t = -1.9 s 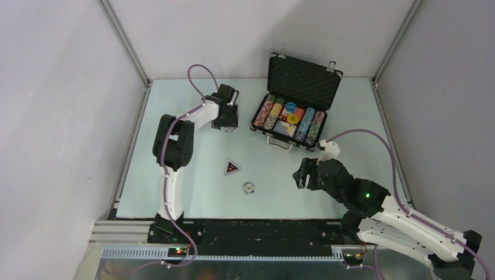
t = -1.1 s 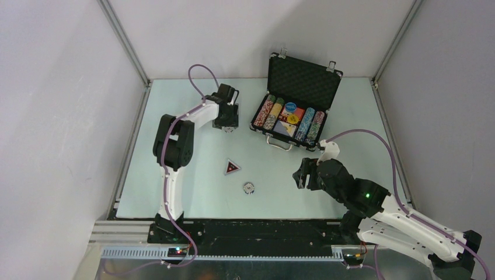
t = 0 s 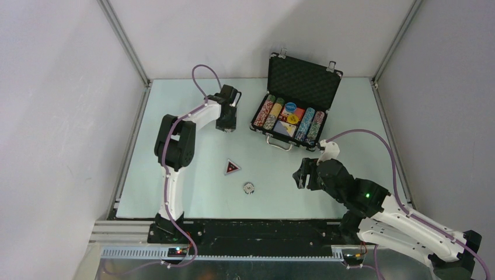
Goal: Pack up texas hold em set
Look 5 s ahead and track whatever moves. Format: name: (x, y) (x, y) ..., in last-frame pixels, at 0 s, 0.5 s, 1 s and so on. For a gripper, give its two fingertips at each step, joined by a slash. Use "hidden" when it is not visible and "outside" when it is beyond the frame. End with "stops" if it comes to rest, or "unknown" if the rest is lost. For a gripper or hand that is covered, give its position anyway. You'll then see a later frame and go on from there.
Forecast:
white poker chip: (228, 128) (228, 128) (229, 128) (230, 127) (230, 126) (230, 127) (226, 135) (227, 140) hidden (230, 140) (230, 140)
robot's left gripper: (225, 130)/(232, 130) (224, 130)/(234, 130) (221, 127)/(239, 128) (225, 126)/(237, 127) (226, 126)/(235, 127) (227, 127)/(234, 128) (223, 135)/(231, 135) (226, 140)/(234, 141) (228, 145)/(238, 146) (223, 138)/(237, 139) (223, 139)/(236, 140)

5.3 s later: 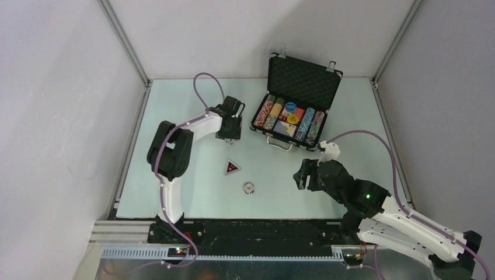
white poker chip: (230, 140) (230, 140) (230, 140) (230, 140) (230, 140) (230, 140) (233, 142) (236, 148) (241, 156) (241, 166) (240, 174)
robot's left gripper: (225, 138)/(237, 139) (226, 138)/(237, 139) (226, 138)/(237, 139) (225, 138)/(237, 139) (227, 139)/(236, 140) (228, 139)/(235, 140) (230, 142)/(237, 143) (233, 145)/(240, 146) (239, 155)/(246, 156) (240, 164)/(247, 166) (241, 167)/(249, 169)

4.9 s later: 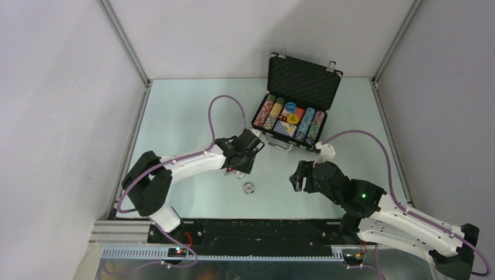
robot's left gripper: (241, 167)/(249, 169) (237, 165)/(249, 169) (236, 167)/(248, 170) (236, 168)/(247, 172) (235, 168)/(245, 171) (237, 168)/(244, 171) (237, 172)/(243, 174) (230, 165)/(244, 169) (187, 141)/(211, 138) (171, 152)/(196, 149) (174, 154)/(197, 150)
robot's right gripper: (291, 178)/(306, 176) (291, 178)/(306, 176) (291, 178)/(306, 176) (291, 178)/(306, 176) (291, 178)/(306, 176) (290, 178)/(306, 176) (290, 179)/(305, 177) (290, 177)/(305, 174) (254, 170)/(273, 163) (216, 172)/(236, 163) (220, 173)/(239, 164)

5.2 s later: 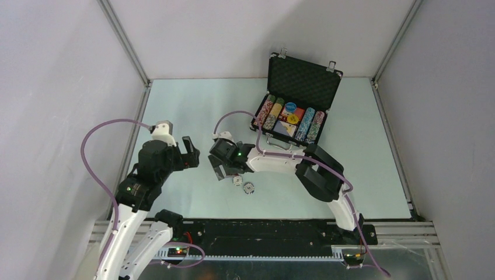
triangular red and black button: (231, 172) (231, 172) hidden hidden hidden hidden hidden (285, 127) stops
robot's right gripper: (222, 174)/(240, 165) (224, 176)/(241, 167) (226, 174)/(238, 167) (227, 171)/(239, 164) (236, 147)/(248, 142) (272, 117)/(286, 115) (278, 122)/(291, 120) (279, 124)/(292, 122) (277, 124)/(294, 122) (262, 137)/(281, 132) (237, 174)/(253, 165)

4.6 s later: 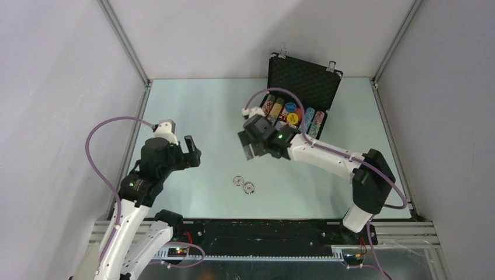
white poker chip: (237, 180) (237, 180) (237, 180) (237, 180) (237, 180) (238, 181) (242, 184) (246, 186) stops
robot's right gripper: (250, 151)/(267, 144) (235, 178)/(251, 170) (232, 182)/(245, 174) (233, 183)/(242, 177) (233, 182)/(241, 177) (234, 179)/(241, 175) (234, 171)/(242, 167) (244, 182)/(251, 178) (244, 185)/(252, 180) (239, 188)/(255, 178) (239, 188)/(255, 180)

